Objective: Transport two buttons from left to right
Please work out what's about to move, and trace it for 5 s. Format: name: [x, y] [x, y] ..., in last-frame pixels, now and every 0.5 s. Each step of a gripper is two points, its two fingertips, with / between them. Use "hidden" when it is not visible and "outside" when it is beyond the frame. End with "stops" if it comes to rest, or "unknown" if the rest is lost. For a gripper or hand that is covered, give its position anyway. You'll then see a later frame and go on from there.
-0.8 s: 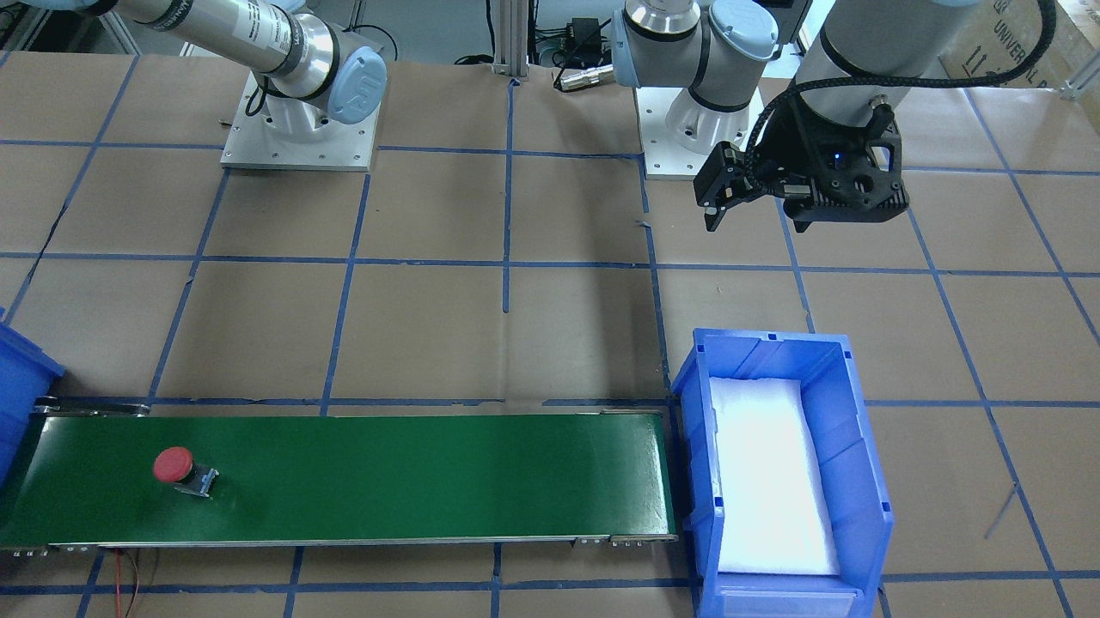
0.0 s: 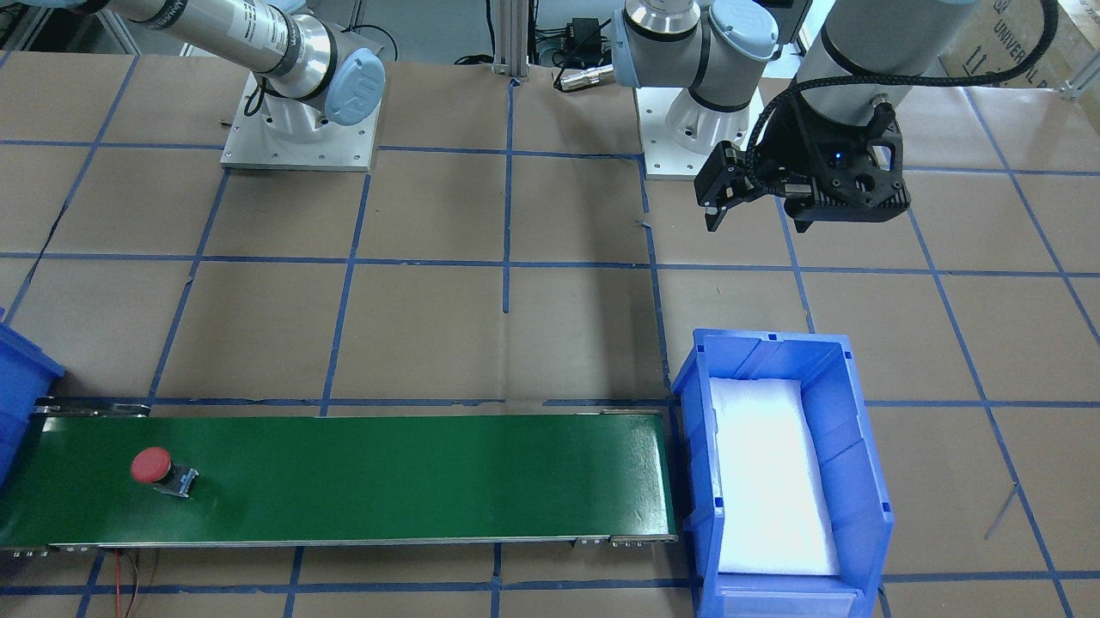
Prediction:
red push button: [163, 472] [149, 472] [136, 472] [122, 472] [108, 472] [97, 472] [88, 472] [81, 472] hidden hidden hidden
robot's right gripper: outside outside outside [18, 379]/outside [68, 422]/[31, 495] [101, 447]/[69, 521] [113, 446]/[85, 515] [83, 453]/[70, 487] outside outside outside

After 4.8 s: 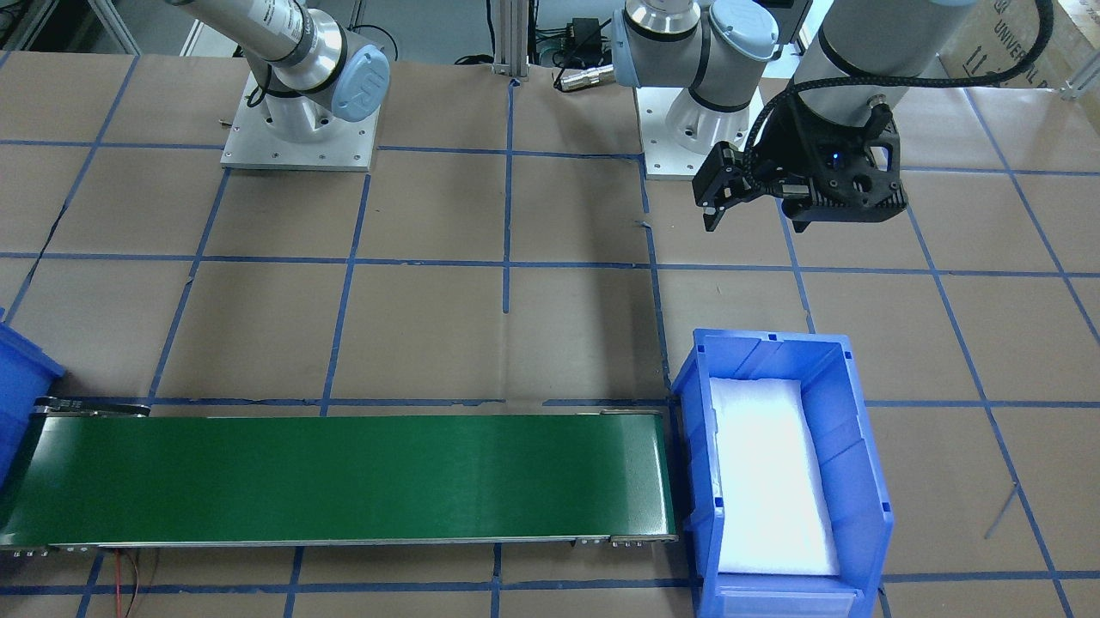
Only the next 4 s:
robot's right gripper: outside outside outside outside outside outside [193, 181]/[101, 227] [306, 223]/[211, 244] [334, 250]/[240, 266]

